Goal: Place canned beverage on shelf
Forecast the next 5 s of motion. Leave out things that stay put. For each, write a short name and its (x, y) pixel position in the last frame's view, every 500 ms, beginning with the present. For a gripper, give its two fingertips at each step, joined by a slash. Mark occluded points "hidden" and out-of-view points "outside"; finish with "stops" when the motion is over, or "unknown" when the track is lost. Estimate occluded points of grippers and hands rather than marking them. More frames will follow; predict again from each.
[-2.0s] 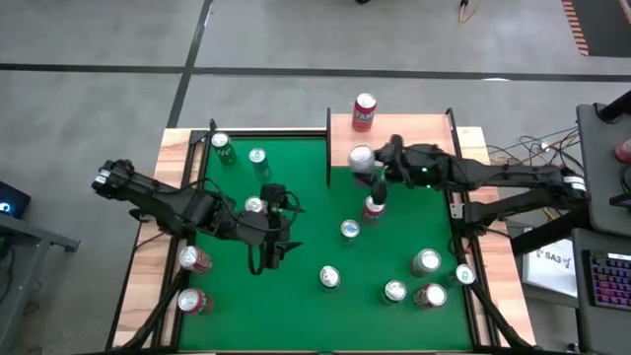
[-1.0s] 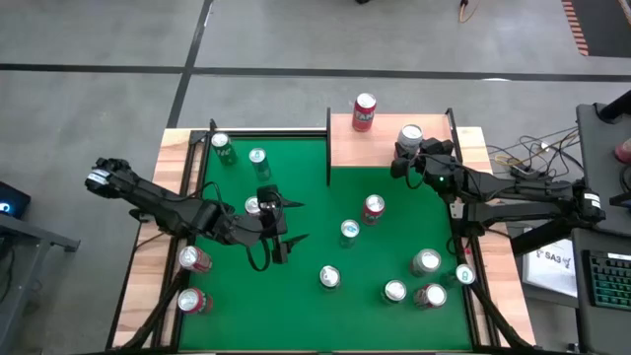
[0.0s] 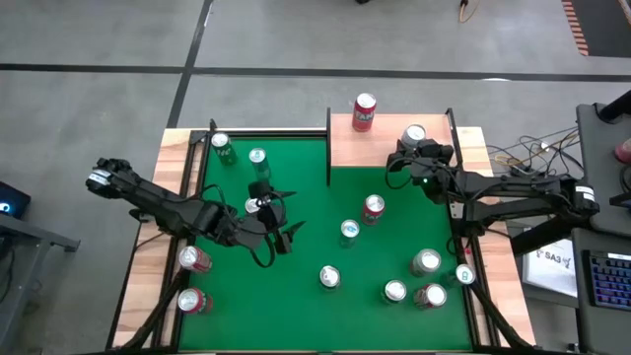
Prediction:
robot's right gripper: (397, 139)/(418, 136) (401, 129)/(424, 125) (376, 140)/(391, 128) (378, 166)/(386, 160) (406, 162)/(406, 162) (419, 144)/(420, 144) (426, 135)/(426, 135) (419, 138)/(420, 138) (424, 132)/(424, 132) (413, 122)/(413, 122) (413, 126)/(413, 126)

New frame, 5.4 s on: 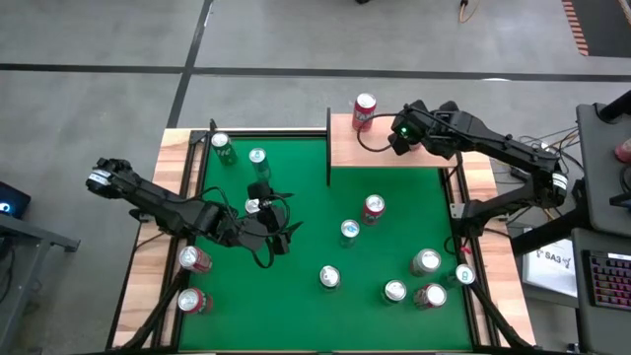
robot's right gripper: (415, 121)/(415, 121) (407, 133)/(407, 133) (428, 141)/(428, 141) (427, 130)/(427, 130) (422, 127)/(422, 127) (421, 119)/(421, 119) (406, 113)/(406, 113) (408, 119)/(408, 119) (415, 121)/(415, 121) stops

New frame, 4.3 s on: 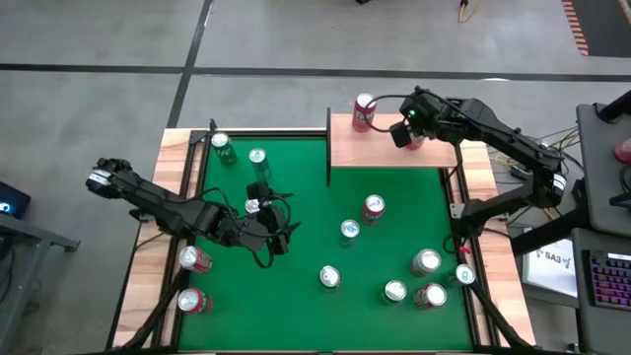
robot's left gripper: (292, 195)/(301, 220) (292, 195)/(301, 220) (292, 195)/(301, 220) (293, 197)/(301, 222) (293, 197)/(301, 222) (294, 197)/(302, 222) (300, 201)/(308, 227) (305, 200)/(315, 226) (311, 213)/(320, 239) (312, 214)/(320, 240) (310, 208)/(320, 234)
robot's right gripper: (414, 119)/(415, 119) (416, 119)/(416, 119) (415, 119)/(415, 119) (412, 122)/(412, 122) (412, 124)/(412, 124) (407, 123)/(407, 123) (391, 155)/(391, 154) (374, 191)/(374, 191) (393, 173)/(393, 173) (415, 147)/(415, 147) (412, 133)/(413, 133)

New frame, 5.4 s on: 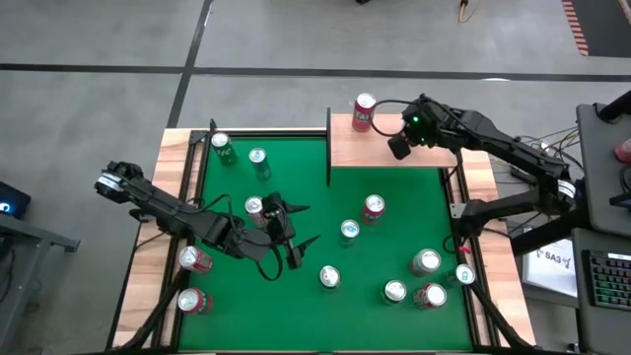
robot's left gripper: (310, 207)/(319, 233) (310, 207)/(319, 233) (309, 207)/(317, 233) (306, 207)/(313, 233) (304, 208)/(309, 234) (294, 206)/(299, 232) (290, 213)/(291, 241) stops
robot's right gripper: (406, 129)/(407, 129) (421, 137)/(421, 137) (410, 133)/(410, 133) (406, 134)/(407, 134) (412, 126)/(413, 126) (430, 111)/(430, 111) (430, 114)/(430, 114) (433, 115)/(433, 115) (428, 119)/(428, 119) stops

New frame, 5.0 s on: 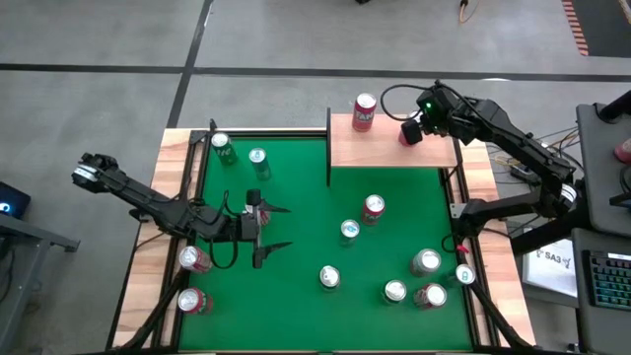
robot's right gripper: (424, 119)/(424, 119) (422, 121)/(422, 121) (418, 130)/(419, 130) (418, 130)/(418, 130) (418, 126)/(418, 126) (431, 124)/(431, 124) (426, 125)/(427, 125) (419, 105)/(420, 105) (412, 108)/(413, 108) (414, 107)/(414, 107) (417, 104)/(417, 103)

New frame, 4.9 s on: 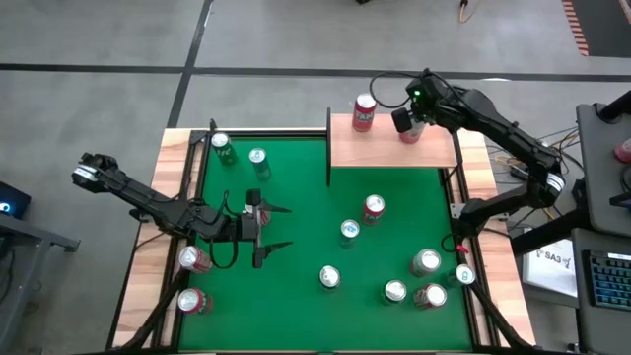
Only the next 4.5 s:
robot's left gripper: (292, 212)/(294, 241) (299, 219)/(300, 247) (302, 238)/(306, 263) (310, 252)/(310, 278) (289, 243)/(292, 269) (256, 208)/(261, 233) (257, 199)/(259, 223) (258, 196)/(262, 218) (252, 195)/(257, 217) (257, 195)/(262, 216)
robot's right gripper: (416, 105)/(417, 105) (406, 134)/(406, 134) (388, 178)/(388, 178) (383, 195)/(383, 195) (378, 212)/(378, 212) (376, 213)/(376, 212) (375, 204)/(375, 204) (373, 200)/(373, 200) (369, 202)/(369, 202) (369, 195)/(369, 195)

